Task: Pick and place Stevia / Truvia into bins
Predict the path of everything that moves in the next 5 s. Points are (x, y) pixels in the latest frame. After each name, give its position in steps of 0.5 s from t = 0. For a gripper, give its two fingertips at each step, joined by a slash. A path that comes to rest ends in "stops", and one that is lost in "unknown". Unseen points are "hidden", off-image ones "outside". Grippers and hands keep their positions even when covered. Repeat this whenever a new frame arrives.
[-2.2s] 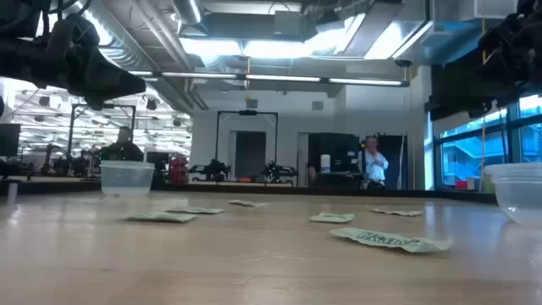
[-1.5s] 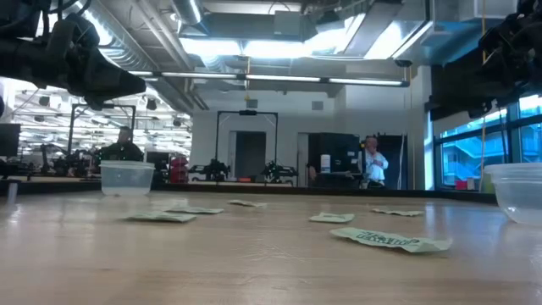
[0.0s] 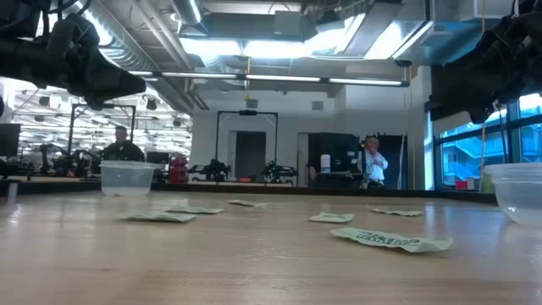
robot's right gripper: (439, 86)/(432, 100) (438, 82)/(432, 97) (438, 47)/(429, 64) (405, 17)/(400, 31) (370, 104)/(372, 111) (376, 198)/(378, 197) (374, 201)/(381, 202) (378, 203)/(392, 204) (377, 203)/(392, 204) (378, 205)/(396, 206) (384, 222)/(400, 219)

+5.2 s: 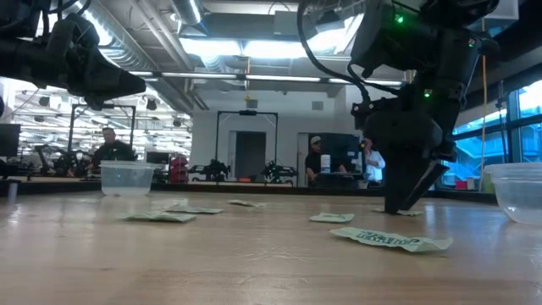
green sweetener packet: (398, 212) (398, 209) (398, 205) (409, 190) (459, 152) (508, 114) (530, 149) (532, 173) (528, 203) (526, 210) (526, 210)
robot's right gripper: (389, 223)/(402, 221) (394, 225)/(403, 223) (395, 225)/(403, 223) (397, 207)/(400, 206) (406, 184)/(408, 184) (507, 122)/(508, 125) outside outside outside (508, 127)/(513, 130) (368, 16)/(357, 30)

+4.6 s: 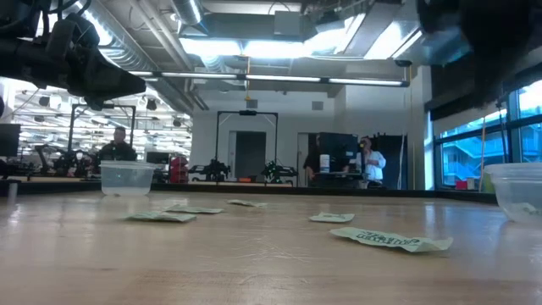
green sweetener packet: (390, 241) (390, 241) (390, 241) (390, 241) (390, 241) (385, 241) (379, 243) (389, 238) (399, 232) (405, 229) hidden
robot's right gripper: (472, 101)/(471, 106) (368, 23)/(357, 37) (356, 75)/(336, 88) (343, 91)/(340, 111) (349, 178)/(369, 187) (356, 237)/(379, 238) (368, 254)/(391, 253) (383, 259)/(391, 256) (391, 257)/(391, 257) (410, 148)/(410, 148) (483, 47)/(483, 47)

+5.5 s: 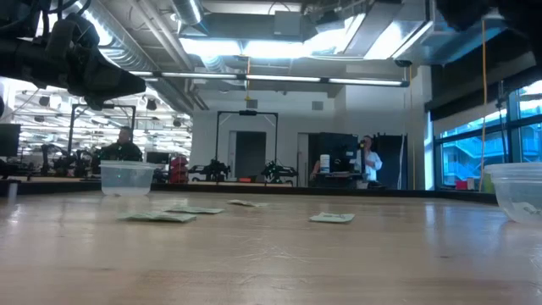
green sweetener packet: hidden (529, 182) (525, 213) stops
green sweetener packet: (332, 218) (332, 218) (332, 218) (332, 218) (332, 218) (332, 218) (332, 218) (333, 218) (343, 218) (361, 219) (383, 220)
robot's right gripper: outside outside outside (455, 110)/(463, 116) (353, 133)/(361, 141) (339, 199)/(349, 203) (342, 231)/(352, 232) (346, 238)/(355, 238) (349, 238)/(350, 238) (363, 240)/(363, 240) (395, 246)/(395, 246)

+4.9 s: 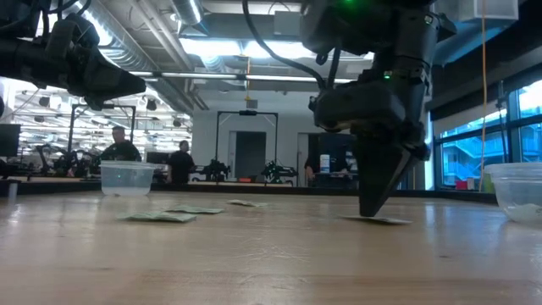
green sweetener packet: (375, 219) (413, 222) (500, 225) (501, 226) (503, 226) (502, 227) stops
robot's right gripper: (387, 244)/(387, 244) (427, 247)/(427, 247) (483, 237)/(483, 237) (481, 238)/(482, 237) (480, 233)/(483, 227) (437, 200)/(443, 196) (489, 210)/(492, 206) (489, 213)/(495, 207) (490, 241)/(495, 229) (517, 271)/(523, 258) (505, 263)/(508, 255)

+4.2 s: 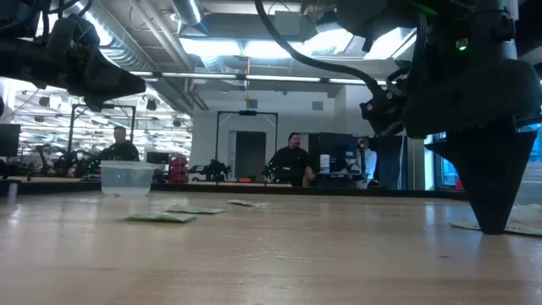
green sweetener packet: (499, 228) (498, 228) (497, 227) (499, 227) (500, 226) (502, 227) (492, 214) (473, 192) (484, 147) (522, 115) (528, 149)
robot's right gripper: (493, 245)/(498, 231) (511, 267)/(516, 256) (505, 262)/(507, 255) (481, 206)/(483, 201) (489, 206)/(490, 200) (506, 245)/(507, 238) (524, 258)/(524, 253) (512, 240)/(512, 239) (475, 131)/(476, 131) outside outside

